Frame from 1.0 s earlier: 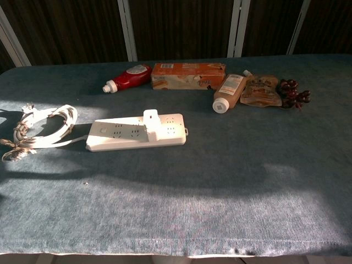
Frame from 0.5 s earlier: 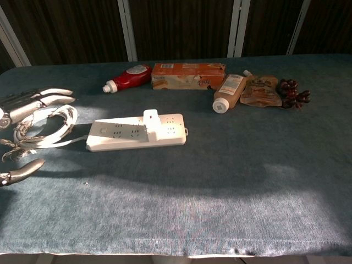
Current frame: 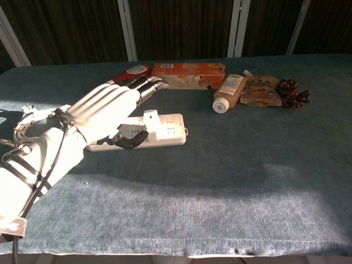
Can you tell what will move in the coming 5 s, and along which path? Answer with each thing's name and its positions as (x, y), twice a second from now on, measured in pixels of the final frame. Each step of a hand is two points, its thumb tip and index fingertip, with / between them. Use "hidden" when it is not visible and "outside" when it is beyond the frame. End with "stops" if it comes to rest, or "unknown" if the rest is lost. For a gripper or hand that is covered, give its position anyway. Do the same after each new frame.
white charger plug: (152, 125) (152, 125) (152, 125) (152, 125) (152, 125) (156, 124) (160, 125) (161, 129) (161, 131) (161, 128) (161, 124)
white power strip: (137, 133) (137, 133) (137, 133) (137, 133) (137, 132) (141, 131) (146, 133) (147, 137) (144, 138) (141, 140) (140, 142)
left robot hand: (147, 133)/(168, 85) (151, 150)/(171, 111) (153, 144)/(168, 108) (155, 142)/(169, 108) (157, 142)/(168, 111) (161, 140)/(168, 121) (166, 142)/(171, 126) (168, 146)/(173, 131) (168, 147)/(173, 132) (167, 145)/(173, 129) (167, 139)/(173, 122)
right robot hand: outside outside outside outside outside outside (271, 134)/(229, 111) (245, 138)/(207, 122) (222, 146)/(188, 134) (214, 152)/(181, 139) (213, 153)/(180, 139)

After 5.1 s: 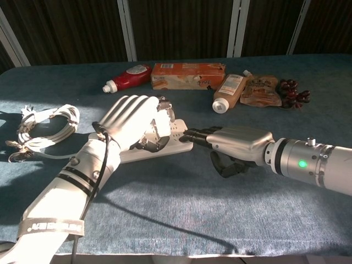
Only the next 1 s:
white charger plug: (161, 123) (115, 86) (43, 124)
left robot hand: (167, 137)/(173, 121) (127, 102)/(133, 83) (54, 139)/(65, 117)
right robot hand: (213, 153)/(180, 139) (226, 128)/(193, 111) (269, 90)/(230, 62)

